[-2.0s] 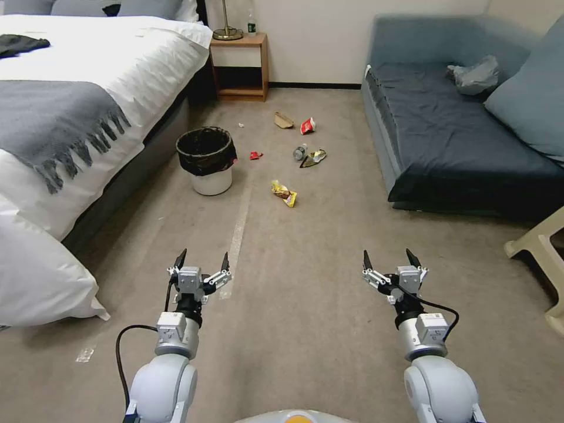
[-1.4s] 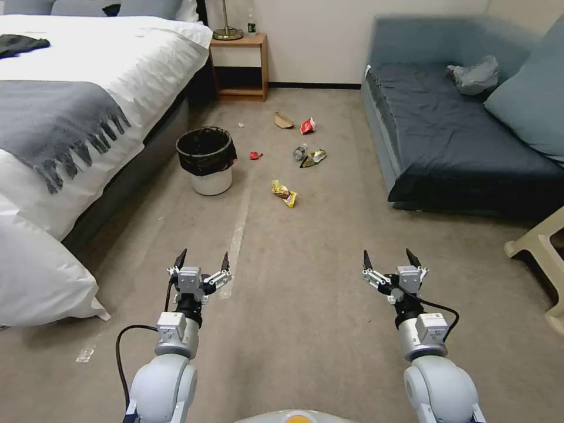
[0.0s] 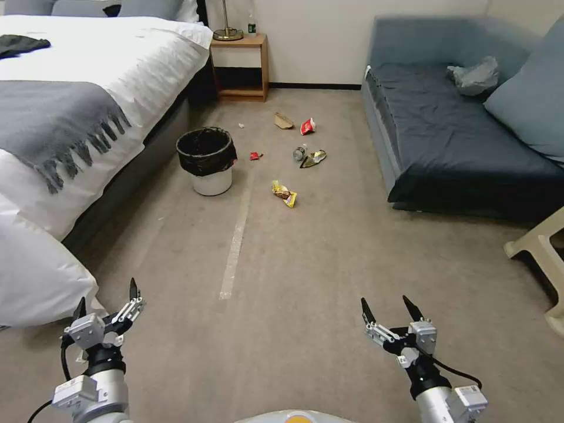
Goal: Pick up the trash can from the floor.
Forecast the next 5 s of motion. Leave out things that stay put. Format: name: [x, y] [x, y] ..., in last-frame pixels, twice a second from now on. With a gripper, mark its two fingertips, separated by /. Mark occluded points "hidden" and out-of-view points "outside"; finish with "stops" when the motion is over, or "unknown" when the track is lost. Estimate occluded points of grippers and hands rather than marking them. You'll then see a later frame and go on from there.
white trash can with black liner: [207, 160] [208, 160] [230, 158] [260, 155] [272, 153] [272, 153] [273, 155] [273, 160] [272, 167] [271, 176] [271, 189]
robot's left gripper: [79, 299]/[129, 278] [81, 293]/[130, 273] [84, 293]/[131, 275] [85, 293]/[133, 275] [89, 291]/[135, 274] [88, 290]/[135, 273] stops

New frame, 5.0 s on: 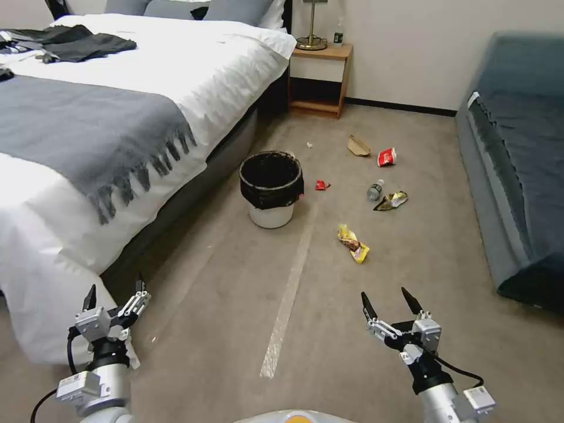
white trash can with black liner: [271, 189] [271, 204] [271, 220] [271, 237] [271, 241] [271, 241] [271, 241] [271, 241] [271, 241] [273, 240] [275, 239]
robot's left gripper: [90, 286]/[136, 270] [92, 282]/[137, 267] [95, 279]/[139, 265] [103, 271]/[145, 258] [111, 251]/[150, 237] [116, 210]/[151, 192] [147, 203]/[176, 186] [205, 206]/[231, 192] [227, 235]/[253, 221] [233, 241]/[251, 230] [241, 238]/[245, 235]
robot's right gripper: [404, 288]/[365, 293] [403, 288]/[365, 293] [404, 288]/[365, 293] [402, 287]/[364, 292] [395, 285]/[357, 292] [388, 282]/[350, 291] [386, 270]/[345, 283] [399, 270]/[358, 281] [416, 271]/[375, 278] [420, 271]/[379, 277] [422, 271]/[381, 276]

